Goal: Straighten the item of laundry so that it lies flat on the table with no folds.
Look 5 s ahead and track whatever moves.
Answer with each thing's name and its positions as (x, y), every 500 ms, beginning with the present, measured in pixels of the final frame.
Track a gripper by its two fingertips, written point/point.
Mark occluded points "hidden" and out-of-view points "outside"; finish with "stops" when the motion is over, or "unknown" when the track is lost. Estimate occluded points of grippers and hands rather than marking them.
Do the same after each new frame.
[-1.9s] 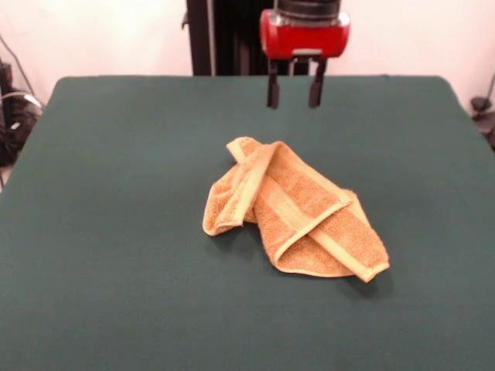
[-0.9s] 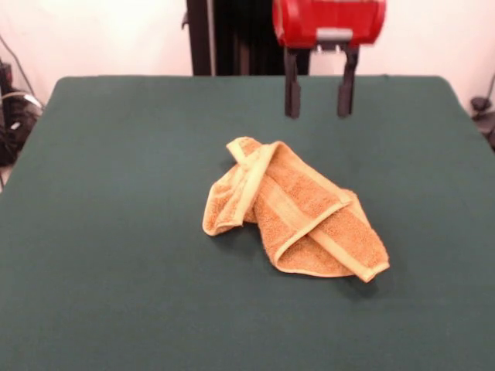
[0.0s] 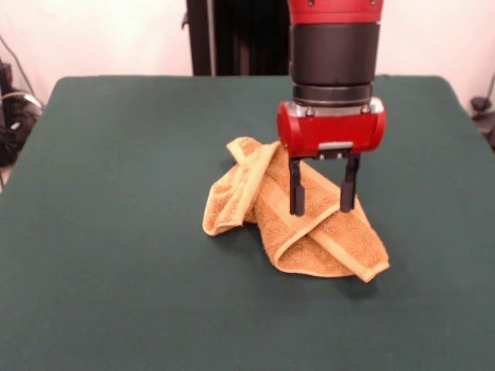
orange towel: (295, 211) (295, 211) (296, 213) (296, 213) (296, 213) (296, 212) (298, 210) (302, 207) stops
gripper: (345, 209)/(308, 212) (350, 234)/(314, 239) (353, 266)/(320, 271) (355, 270)/(322, 277) (362, 275)/(328, 284) (378, 274)/(345, 284) (393, 258)/(361, 270) (407, 245)/(389, 252) (409, 239)/(409, 239) (407, 240)/(407, 240) (397, 226)/(397, 226)

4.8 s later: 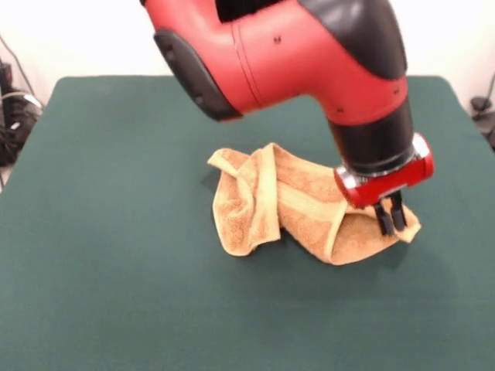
orange towel: (305, 205) (305, 204) (308, 198) (310, 182) (312, 159) (327, 136) (327, 120) (319, 107) (302, 123) (278, 158) (278, 158)
gripper: (398, 227)/(398, 227) (387, 199)/(387, 199) (398, 167)/(398, 167) (379, 121)/(379, 121) (382, 69)/(382, 69) (380, 27)/(380, 27) (368, 4)/(368, 4) outside outside outside outside

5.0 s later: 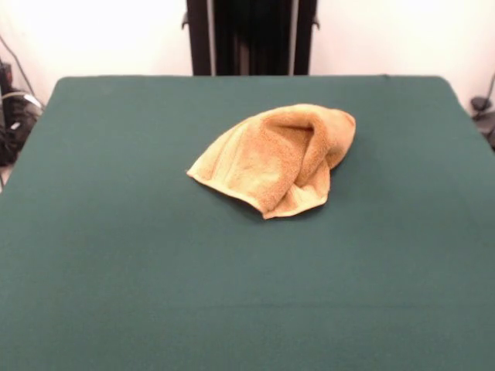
gripper: outside outside (301, 61)/(301, 61) (255, 106)/(255, 106) (223, 134)/(223, 134) (203, 168)/(203, 168) (213, 170)/(183, 175) (198, 163)/(168, 168) (203, 178)/(175, 184) (214, 189)/(187, 196) (219, 184)/(193, 193)

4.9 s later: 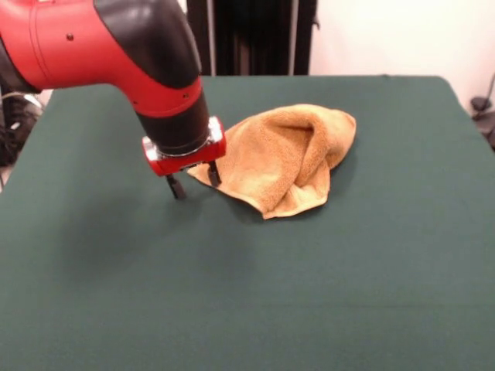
gripper: (216, 186)/(189, 194) (222, 182)/(196, 192) (220, 182)/(194, 192) (204, 182)/(178, 191) (197, 186)/(172, 195) (197, 187)/(170, 195) (194, 187)/(167, 195) (196, 186)/(169, 195) (210, 182)/(184, 191) (214, 180)/(187, 189) (221, 181)/(195, 190)

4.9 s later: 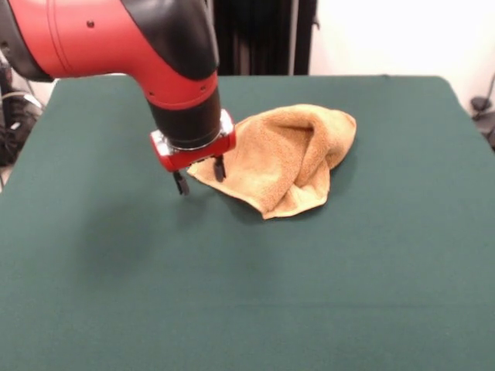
gripper: (219, 180)/(192, 189) (232, 184)/(207, 194) (232, 186)/(207, 195) (214, 192)/(212, 193) (212, 193)/(212, 193) (208, 190)/(208, 190) (131, 152)/(131, 152) (67, 139)/(67, 139) (92, 187)/(92, 187) (132, 193)/(132, 193) (173, 187)/(144, 197)

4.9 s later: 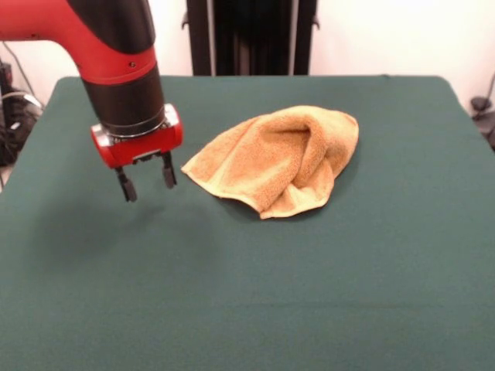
gripper: (169, 187)/(141, 197) (180, 182)/(153, 193) (190, 172)/(163, 183) (192, 169)/(166, 180) (205, 173)/(180, 184) (205, 173)/(180, 185) (204, 175)/(180, 186) (204, 176)/(180, 186) (190, 183)/(186, 185) stops

